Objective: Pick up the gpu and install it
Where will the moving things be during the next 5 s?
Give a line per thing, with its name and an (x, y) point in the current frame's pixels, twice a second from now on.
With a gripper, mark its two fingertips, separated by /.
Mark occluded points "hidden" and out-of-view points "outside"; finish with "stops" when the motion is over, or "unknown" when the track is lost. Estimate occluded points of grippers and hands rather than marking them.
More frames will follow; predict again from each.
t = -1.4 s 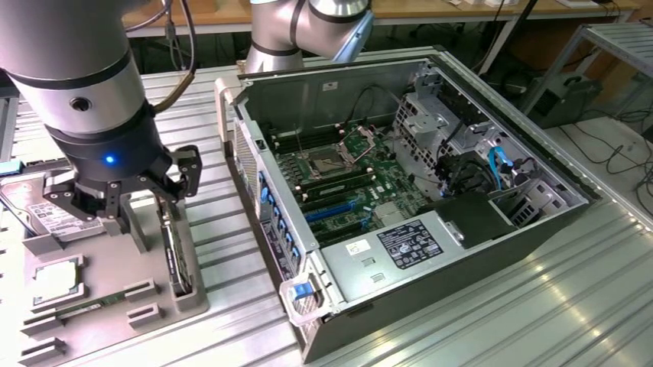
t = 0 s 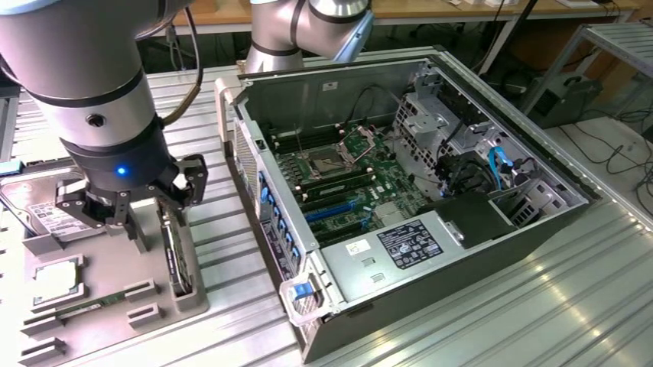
gripper: (181, 223)/(138, 234) (183, 229)/(141, 240) (187, 237)/(145, 248) (189, 241)/(148, 252) (190, 242)/(150, 253) (191, 243)/(152, 254) (192, 246)/(154, 256) (192, 246)/(154, 257) (192, 247)/(155, 257) (187, 250)/(161, 258) (185, 252)/(165, 257)

